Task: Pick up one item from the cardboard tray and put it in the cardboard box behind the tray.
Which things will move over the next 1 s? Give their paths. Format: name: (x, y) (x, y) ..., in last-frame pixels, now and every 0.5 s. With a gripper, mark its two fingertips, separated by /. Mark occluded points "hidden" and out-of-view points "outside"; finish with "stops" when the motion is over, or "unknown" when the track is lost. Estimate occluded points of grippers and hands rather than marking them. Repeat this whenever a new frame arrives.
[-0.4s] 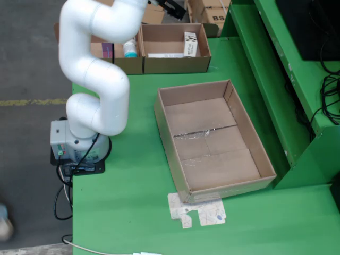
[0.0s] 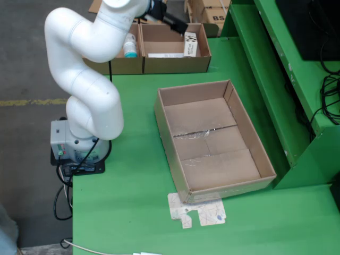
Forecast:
black robot gripper: (182, 33)/(186, 26) (171, 69)/(176, 61) (142, 101)/(148, 94)

